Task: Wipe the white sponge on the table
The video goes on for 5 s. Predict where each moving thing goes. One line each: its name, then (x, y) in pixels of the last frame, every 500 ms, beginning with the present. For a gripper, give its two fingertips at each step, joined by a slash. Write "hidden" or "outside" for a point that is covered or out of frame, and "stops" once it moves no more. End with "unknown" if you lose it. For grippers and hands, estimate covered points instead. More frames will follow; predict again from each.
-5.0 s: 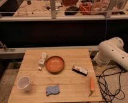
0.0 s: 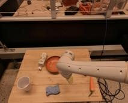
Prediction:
robot gripper: (70, 84)/(72, 82) (69, 84)/(71, 82) (69, 85)/(71, 83) (68, 85)/(70, 83) (67, 86)/(69, 84) (66, 86)/(68, 84) (66, 87)/(68, 85) (65, 87)/(67, 85) (64, 88)/(66, 86) (63, 88)/(65, 86) (63, 89)/(65, 87)

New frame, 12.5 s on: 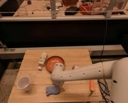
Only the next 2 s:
blue-grey sponge: (53, 90) (52, 90) (51, 91) (53, 89) (55, 87)
robot gripper: (60, 92)/(62, 89) (58, 92)/(60, 89) (56, 91)/(58, 89) (57, 89)/(59, 87) (59, 87)/(61, 85)

